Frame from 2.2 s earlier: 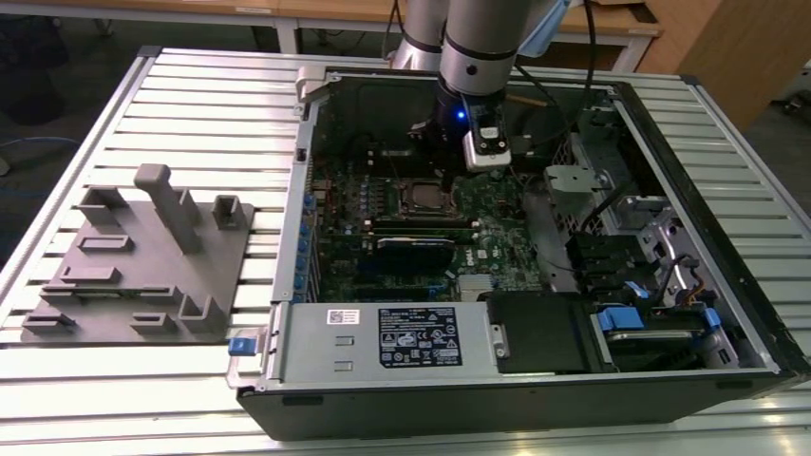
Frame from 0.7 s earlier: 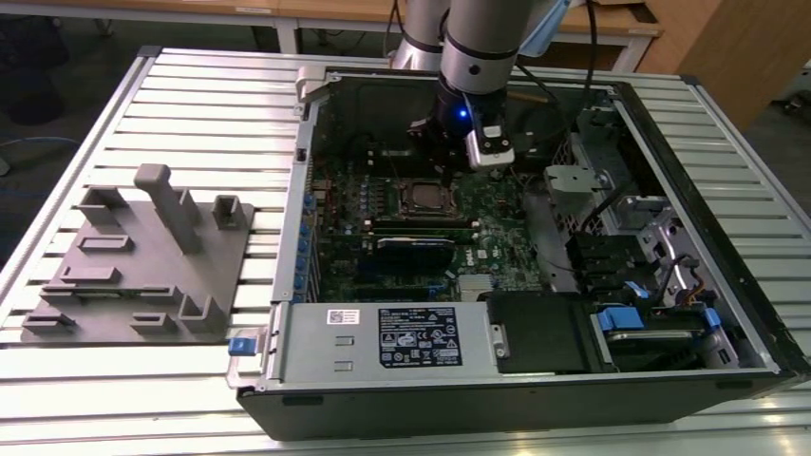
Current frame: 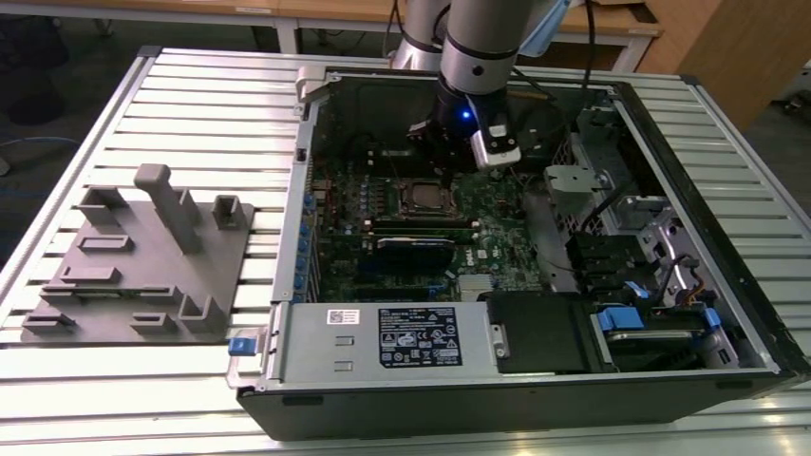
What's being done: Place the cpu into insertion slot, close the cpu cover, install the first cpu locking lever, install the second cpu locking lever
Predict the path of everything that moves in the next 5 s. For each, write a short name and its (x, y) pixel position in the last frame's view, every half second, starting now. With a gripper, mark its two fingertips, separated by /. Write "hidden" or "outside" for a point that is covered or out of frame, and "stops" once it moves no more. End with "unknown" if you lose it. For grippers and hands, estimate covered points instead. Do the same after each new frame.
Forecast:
metal cpu locking lever: (447, 198) (446, 198) (443, 198) (440, 199) (437, 200) (434, 201) (431, 201) stops
gripper: (445, 189)/(445, 189) (444, 190)/(443, 190) (439, 191)/(439, 191) (438, 192)/(438, 192) (430, 193)/(430, 193) (423, 193)/(422, 193) (415, 194)/(415, 194) (410, 195)/(410, 195) stops

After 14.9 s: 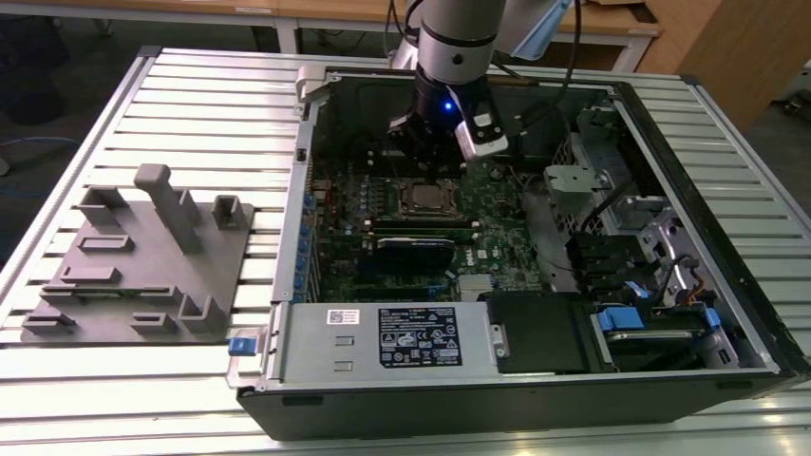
gripper: (431, 184)/(431, 184) (431, 183)/(431, 183) (431, 179)/(431, 179) (432, 175)/(432, 175) (432, 172)/(432, 172) (432, 172)/(432, 172) (429, 172)/(428, 172) (420, 172)/(420, 172) (412, 172)/(412, 172) (400, 172)/(400, 172) (396, 172)/(395, 172)

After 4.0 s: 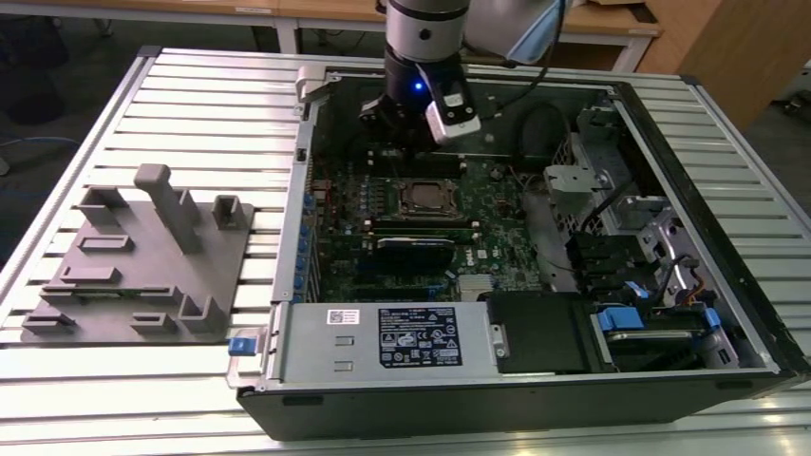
gripper: (412, 172)/(412, 172) (400, 172)/(400, 172) (396, 172)/(395, 172) stops

